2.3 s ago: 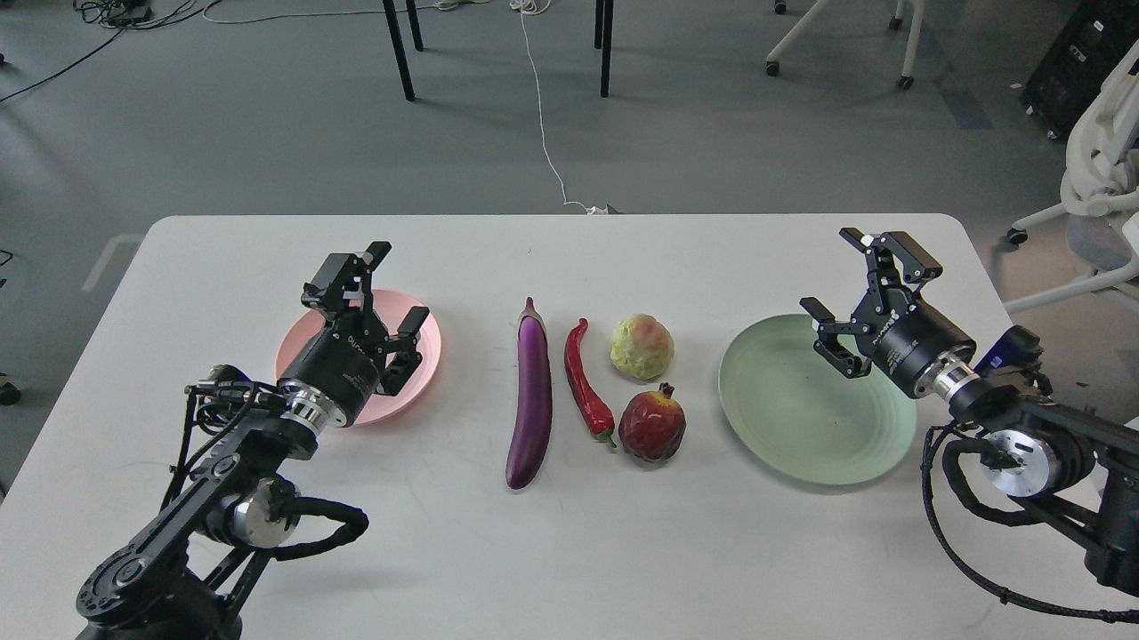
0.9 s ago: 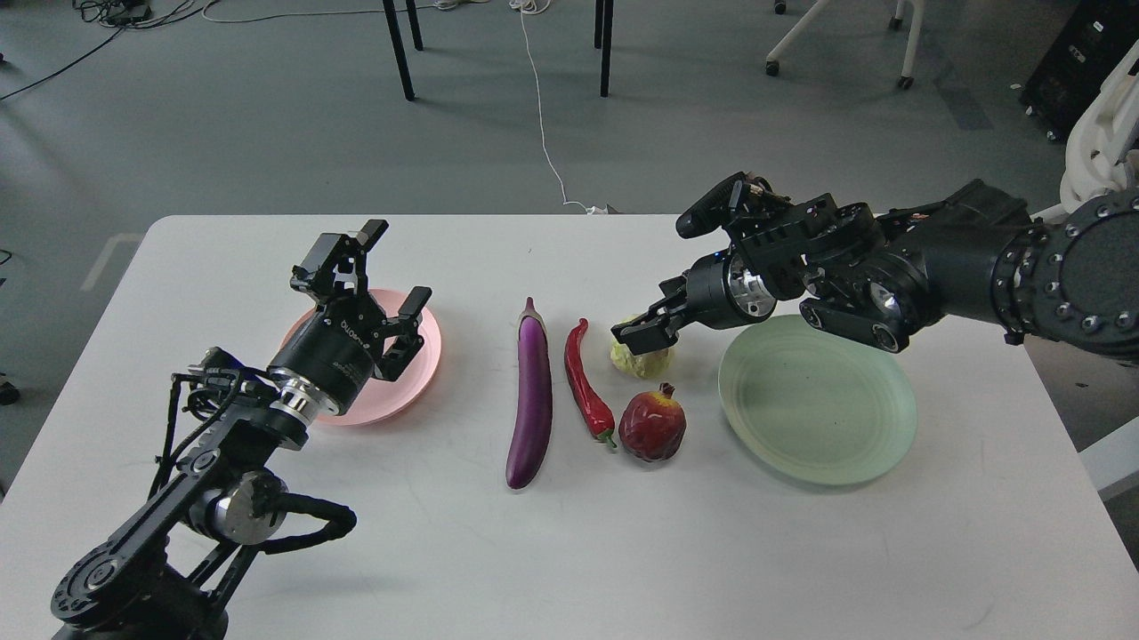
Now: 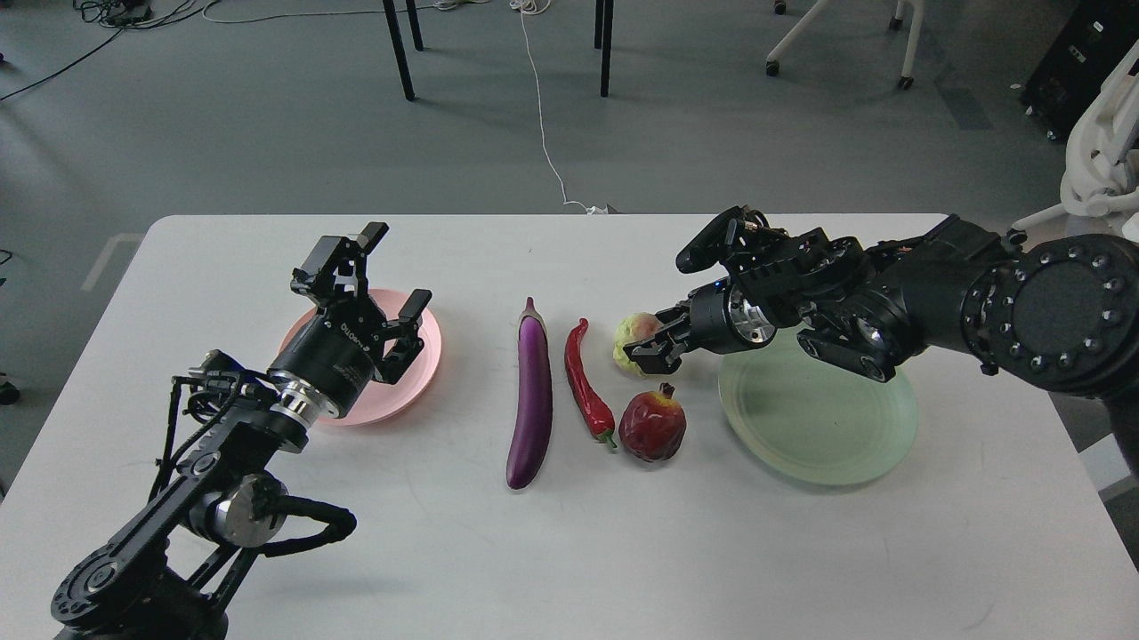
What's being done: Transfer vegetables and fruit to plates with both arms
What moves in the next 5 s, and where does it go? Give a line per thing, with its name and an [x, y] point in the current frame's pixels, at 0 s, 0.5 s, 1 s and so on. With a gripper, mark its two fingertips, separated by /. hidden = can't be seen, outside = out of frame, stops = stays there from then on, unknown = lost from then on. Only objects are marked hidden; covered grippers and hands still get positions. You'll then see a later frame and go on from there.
yellow-pink peach: [643, 343] [692, 345] [765, 349] [838, 354] stops
dark red pomegranate: [651, 425] [651, 425] [651, 425] [651, 425] [651, 425] [651, 425] [652, 426] [712, 420] [814, 409] [848, 414] [854, 409]
robot's left gripper: [387, 229]/[432, 290] [391, 230]/[435, 292] [402, 233]/[445, 295] [402, 231]/[446, 293] [401, 234]/[444, 296] [397, 237]/[442, 299] [398, 238]/[443, 299] [401, 237]/[445, 299] [396, 237]/[438, 299] [371, 217]/[413, 280] [517, 254]/[492, 285]
robot's right gripper: [635, 353]/[657, 331] [759, 264]/[785, 242] [844, 349]/[885, 320] [799, 314]/[848, 279] [630, 403]/[670, 356] [631, 425]/[668, 376] [632, 435]/[655, 405] [671, 357]/[691, 332] [815, 394]/[846, 361] [790, 357]/[839, 328] [904, 193]/[886, 261]

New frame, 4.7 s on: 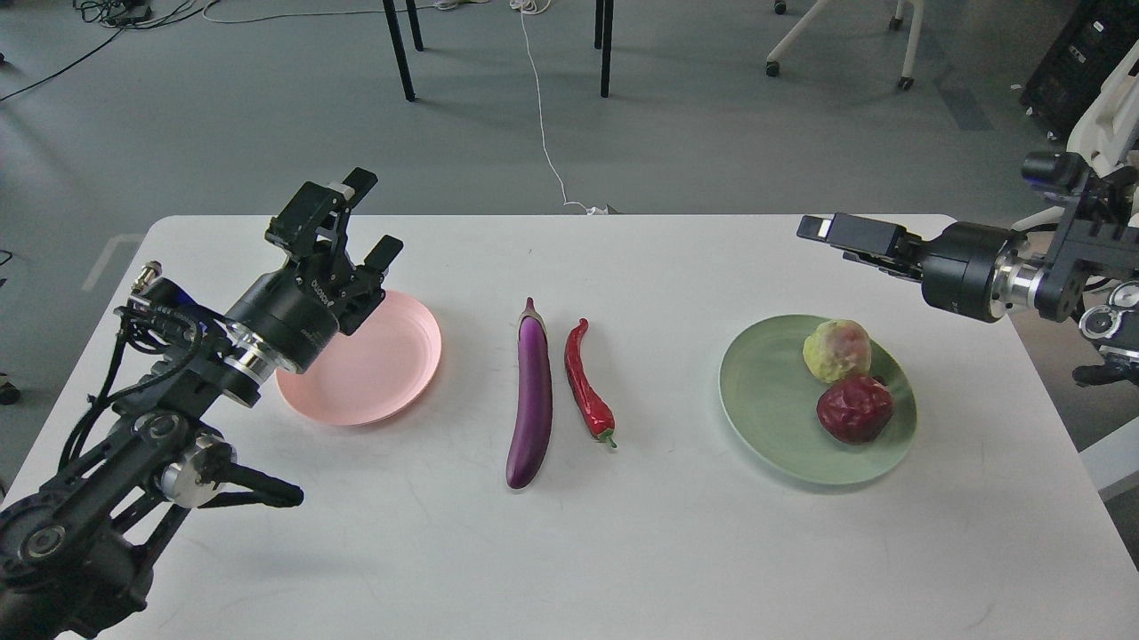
long purple eggplant: [530, 395] [530, 395] [530, 395] [530, 395] [529, 380] [519, 342] [385, 330] [370, 357] [361, 356] stops
robot's left gripper: [385, 179]/[410, 242] [594, 340]/[544, 324] [560, 339]/[507, 309] [552, 381]/[503, 357] [534, 377]/[527, 374] [540, 331]/[534, 331] [403, 314]/[384, 314] [385, 312]/[329, 309] [589, 302]/[532, 307] [620, 370]/[562, 366] [604, 382]/[587, 380]
robot's right gripper: [809, 216]/[846, 247] [964, 235]/[913, 299] [969, 248]/[917, 310] [969, 251]/[918, 314] [967, 253]/[917, 315] [966, 251]/[915, 313] [964, 251]/[913, 313] [965, 253]/[914, 316] [968, 267]/[918, 329] stops

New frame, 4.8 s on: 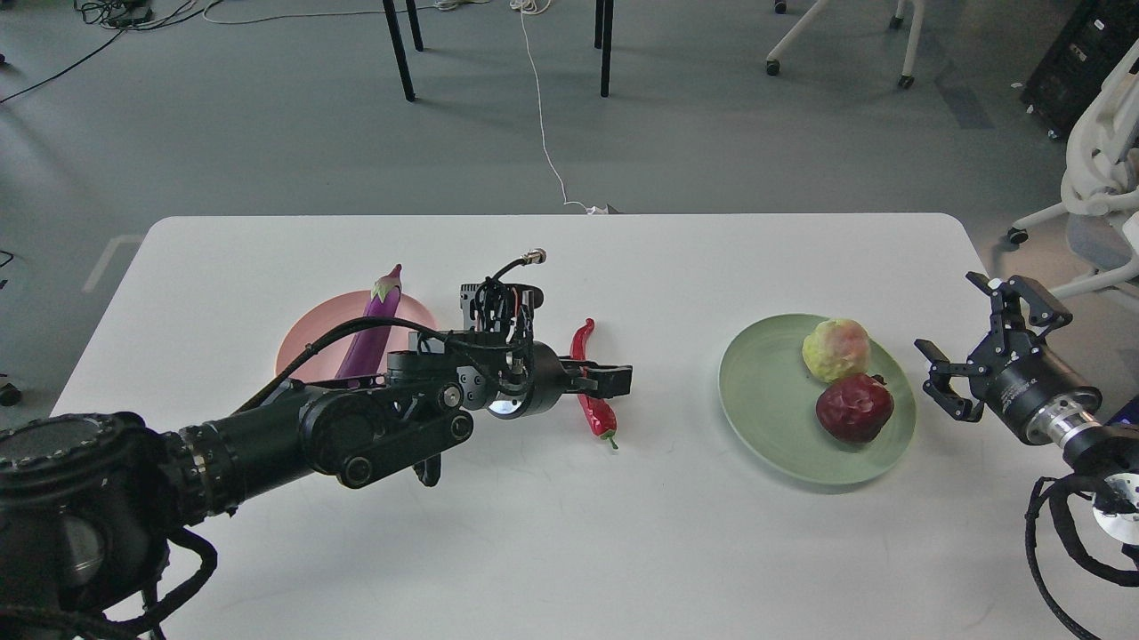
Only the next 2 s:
red chili pepper: [591, 384] [564, 339] [448, 312] [336, 325] [344, 343]
robot's left gripper: [625, 379]/[576, 374] [592, 378]/[587, 377] [455, 275]/[448, 273] [343, 313]/[281, 307] [421, 168]/[393, 214]
robot's right gripper: [971, 276]/[922, 337] [972, 274]/[922, 335] [959, 278]/[910, 338] [956, 278]/[907, 338] [977, 232]/[920, 293]

